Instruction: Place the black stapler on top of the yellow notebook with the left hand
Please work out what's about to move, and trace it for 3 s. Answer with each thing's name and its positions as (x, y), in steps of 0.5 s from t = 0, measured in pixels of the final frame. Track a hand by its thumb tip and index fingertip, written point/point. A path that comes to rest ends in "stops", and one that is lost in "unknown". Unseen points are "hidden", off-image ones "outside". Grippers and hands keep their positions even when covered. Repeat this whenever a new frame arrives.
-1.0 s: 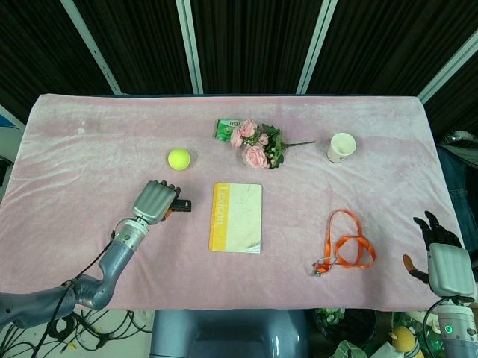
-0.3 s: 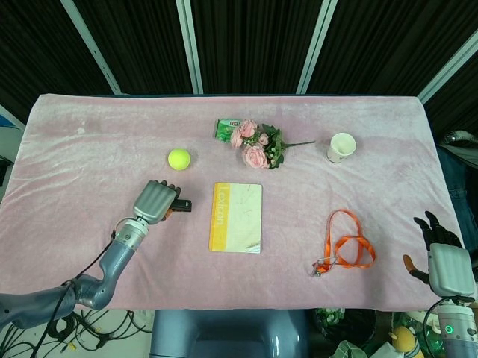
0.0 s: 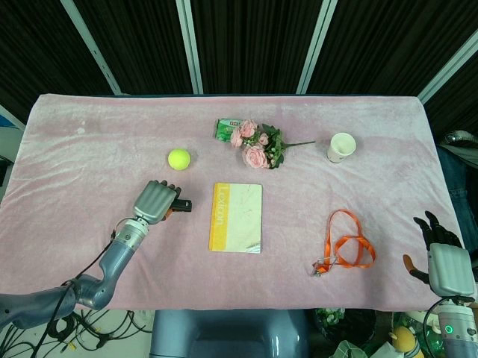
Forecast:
black stapler: (174, 204) (176, 202) (214, 191) (236, 203) (238, 207) stops
left robot hand: (171, 210)/(178, 197) (173, 207)/(179, 194) (209, 196)/(216, 181) (232, 209)/(240, 194) (234, 213)/(243, 198) (235, 213)/(245, 198) (230, 213)/(244, 188)

